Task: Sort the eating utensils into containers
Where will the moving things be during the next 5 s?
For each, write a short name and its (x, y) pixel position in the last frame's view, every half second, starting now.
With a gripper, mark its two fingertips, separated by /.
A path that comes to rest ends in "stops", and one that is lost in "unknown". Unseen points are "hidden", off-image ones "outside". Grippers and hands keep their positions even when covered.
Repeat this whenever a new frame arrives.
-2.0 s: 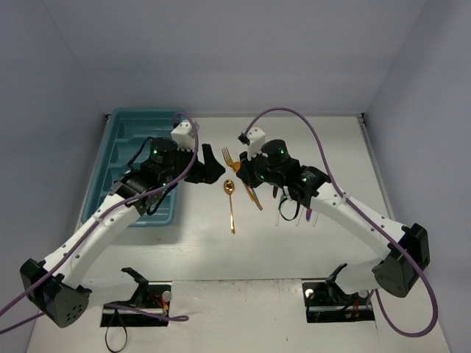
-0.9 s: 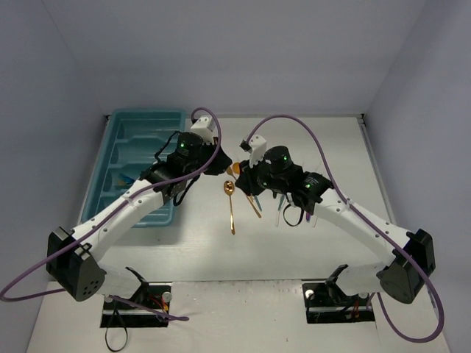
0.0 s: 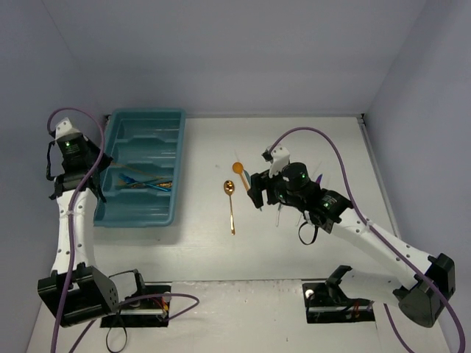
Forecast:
gold fork: (132, 169) (141, 183) (141, 185) (141, 185) (141, 185) (141, 185) (141, 185) hidden (141, 185) stops
gold spoon: (230, 204) (230, 204) (230, 204) (230, 204) (230, 204) (230, 204) (226, 201) (179, 184) (142, 192) (133, 204) (132, 214)
robot's left gripper: (106, 155)/(106, 155) (112, 170)/(116, 167) (139, 162)/(155, 155) (209, 184)/(227, 184) (224, 198)/(237, 198) (230, 201)/(233, 201) (227, 200)/(227, 200) (173, 172)/(173, 172) (130, 188)/(130, 188) (123, 203)/(123, 201) (121, 204)/(124, 192)
robot's right gripper: (248, 191)/(265, 183) (253, 193)/(270, 185) (265, 191)/(284, 186) (287, 186)/(307, 186) (295, 186)/(316, 187) (296, 186)/(318, 188) (298, 186)/(320, 188) (300, 186)/(322, 188) (299, 186)/(322, 188) (298, 186)/(321, 189) (291, 189)/(313, 189)

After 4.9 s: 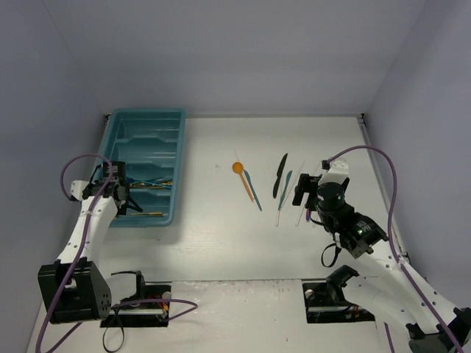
orange plastic spoon: (242, 179) (242, 179) (242, 179) (242, 179) (241, 180) (240, 181) (228, 187) (203, 193) (162, 200) (138, 209) (135, 216)
robot's left gripper: (121, 205)/(122, 196) (134, 167)/(143, 157) (213, 169)/(226, 166) (230, 176)/(242, 173) (234, 180)/(245, 178) (235, 180)/(241, 179) (232, 184)/(233, 184) (195, 163)/(196, 163) (141, 191)/(141, 191) (131, 207)/(135, 196) (148, 168)/(160, 157)
robot's right gripper: (296, 188)/(319, 190) (274, 185)/(294, 183) (287, 182)/(308, 182) (294, 186)/(316, 186) (296, 187)/(318, 187) stops

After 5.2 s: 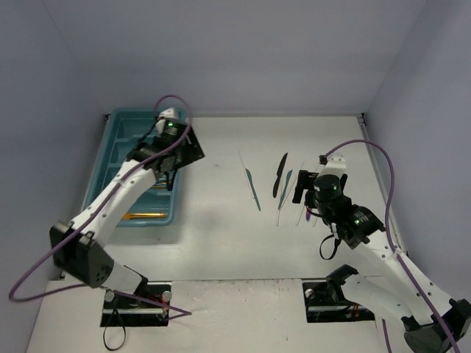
white chopstick: (246, 175) (246, 175) (246, 175) (246, 175) (245, 176) (242, 177) (232, 180) (229, 182) (229, 182) (228, 182) (224, 180)
robot's left gripper: (186, 160)/(201, 154) (236, 174)/(251, 173) (238, 181)/(251, 180) (237, 181)/(250, 180) (237, 181)/(250, 180) (236, 183)/(244, 182) (224, 188)/(232, 187) (223, 184)/(233, 183) (226, 186)/(234, 184) (227, 189)/(233, 187) (229, 188)/(229, 188)

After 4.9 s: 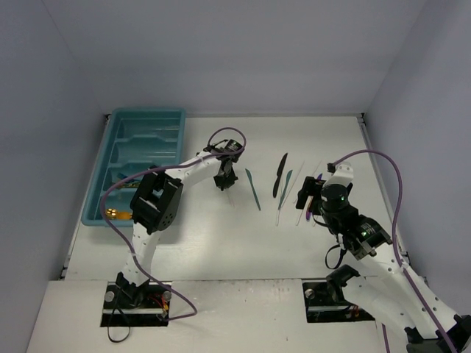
white chopstick: (226, 182) (209, 165) (150, 142) (149, 149) (147, 157) (147, 159) (146, 160) (146, 160) (146, 160) hidden (146, 160)
white chopstick: (322, 201) (322, 201) (322, 201) (322, 201) (322, 201) (322, 201) (322, 201) (322, 201) (323, 200) (324, 186) (281, 167)
robot's left gripper: (229, 188)/(229, 188) (214, 166)/(214, 166) (155, 143)/(155, 143) (145, 149)/(145, 149) (145, 149)/(145, 142) (146, 136)/(150, 123) (155, 154)/(172, 150) (159, 173)/(177, 173) (160, 173)/(177, 173) (194, 174)/(209, 178) (236, 170)/(251, 174)
robot's right gripper: (299, 193)/(321, 196) (300, 193)/(321, 196) (299, 193)/(321, 196) (298, 194)/(320, 197) (299, 195)/(321, 198) (315, 190)/(334, 199) (317, 204)/(330, 212) (318, 210)/(326, 216) (327, 208)/(328, 209) (322, 187)/(322, 187) (273, 182)/(273, 182)

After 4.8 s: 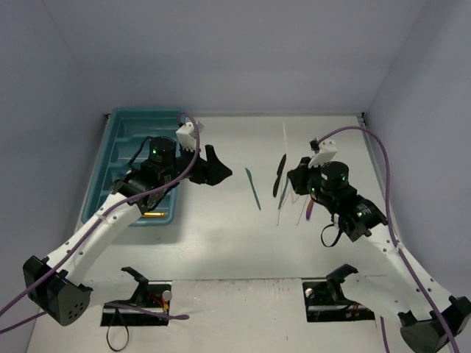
white chopstick: (288, 163) (269, 174) (260, 175) (239, 168) (170, 146) (148, 145) (147, 158) stops
robot's left gripper: (218, 169)/(232, 173) (247, 169)/(261, 170) (258, 169)/(263, 169) (258, 164)/(258, 164) (163, 137)/(163, 136) (140, 139)/(141, 139) (138, 145)/(141, 132) (138, 139)/(150, 128) (151, 183)/(166, 177) (154, 186)/(169, 180) (155, 185)/(170, 180)
robot's right gripper: (289, 174)/(289, 174) (264, 186)/(264, 186) (262, 183)/(262, 183) (258, 181)/(268, 177) (278, 181)/(299, 178) (282, 187)/(303, 185) (287, 187)/(309, 187) (289, 193)/(306, 196) (278, 207)/(290, 210) (276, 208)/(281, 210) (275, 211)/(275, 211)

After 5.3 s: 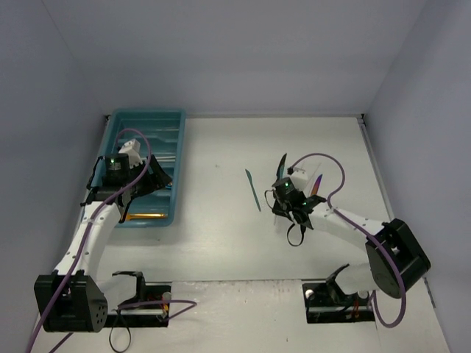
white chopstick: (277, 199) (279, 200) (277, 201) (274, 202) (272, 202) (269, 201) (249, 178) (242, 176) (209, 161) (174, 146) (151, 135)
teal plastic knife: (281, 187) (281, 188) (274, 190) (271, 193) stops
robot's left gripper: (157, 185)/(171, 179) (158, 184)/(172, 179) (158, 184)/(172, 179) (158, 184)/(172, 179) (158, 184)/(173, 179) (164, 184)/(178, 179) (216, 169)/(229, 167) (238, 176)/(251, 175) (253, 176)/(253, 176) (229, 162)/(229, 162) (147, 138)/(147, 138)
robot's right gripper: (276, 207)/(277, 207) (281, 209)/(281, 209) (273, 212)/(273, 211) (273, 213)/(280, 213) (269, 222)/(273, 222) (267, 219)/(267, 219) (253, 199)/(254, 199) (249, 198)/(249, 198) (248, 195)/(248, 195) (248, 192)/(262, 189) (267, 190)/(288, 189)

